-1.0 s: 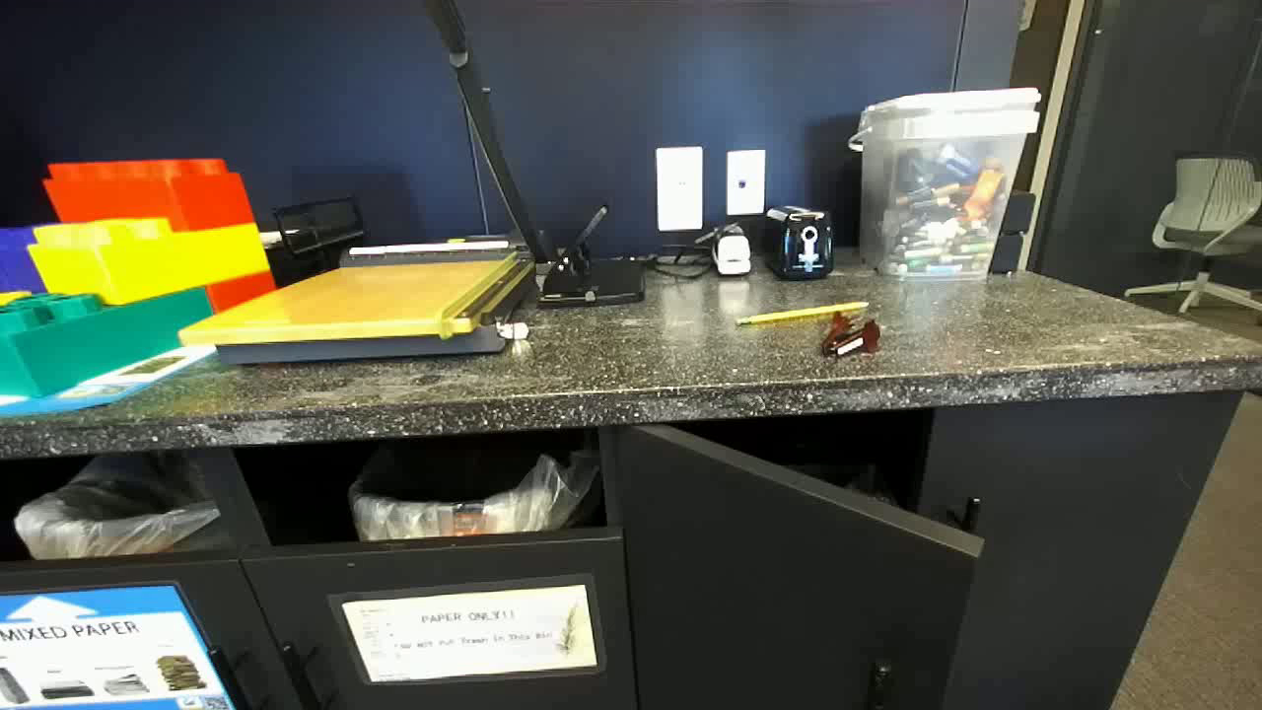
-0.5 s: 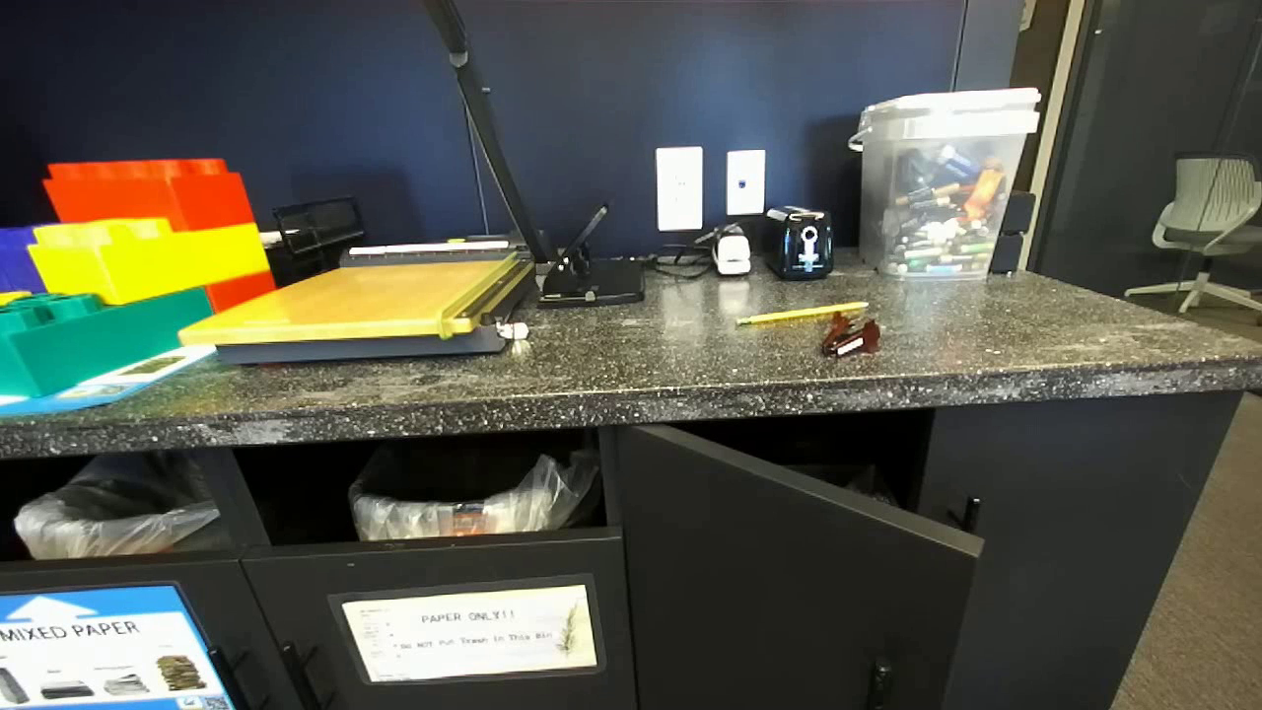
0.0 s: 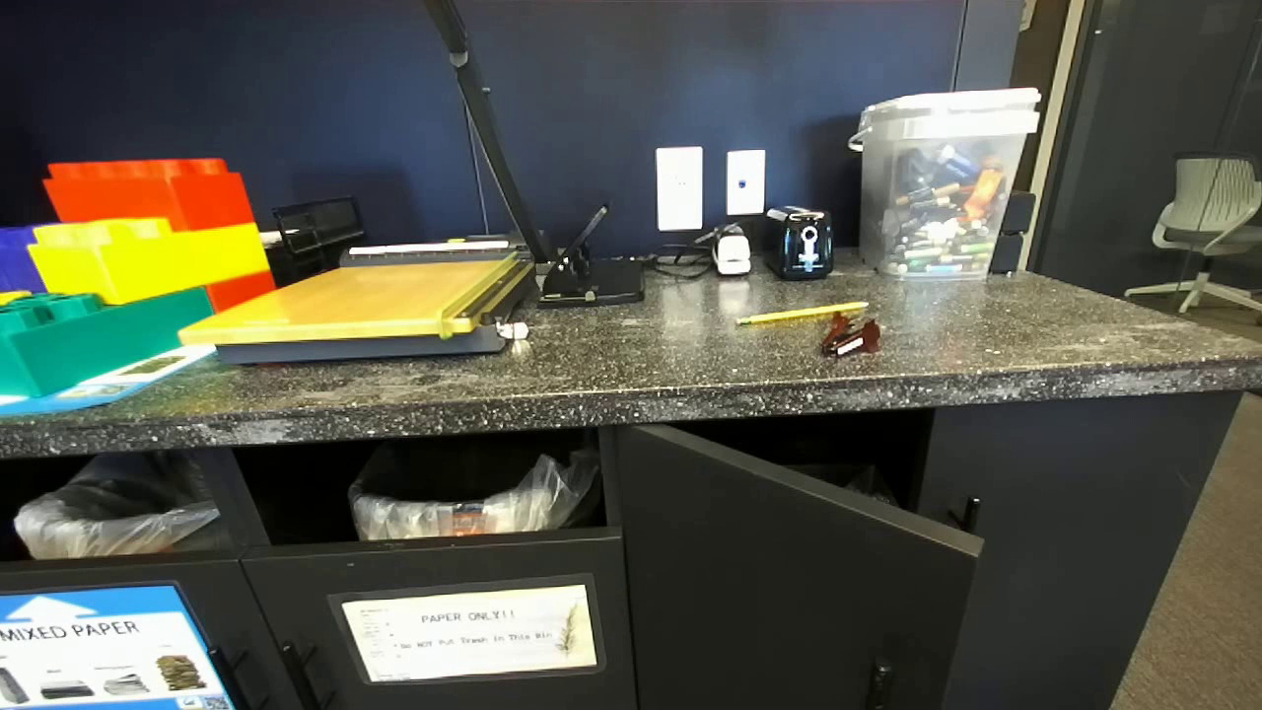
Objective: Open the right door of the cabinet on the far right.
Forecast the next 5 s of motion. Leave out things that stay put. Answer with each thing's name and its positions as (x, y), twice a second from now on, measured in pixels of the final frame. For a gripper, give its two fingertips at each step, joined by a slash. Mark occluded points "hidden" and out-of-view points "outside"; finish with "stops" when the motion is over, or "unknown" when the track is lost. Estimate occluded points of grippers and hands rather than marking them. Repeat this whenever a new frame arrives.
dark cabinet door with black handle: (1053, 564) (1053, 564) (1053, 564) (1053, 564) (1053, 564) (1053, 564) (1053, 564) (1053, 564) (1053, 564) (1064, 567) (1119, 579)
black robot gripper: outside outside outside outside (992, 562)/(1090, 560) (973, 547)/(1053, 577) (964, 534)/(1022, 567) (963, 528)/(1004, 553) (964, 523)/(988, 538) (964, 519)/(976, 527) outside

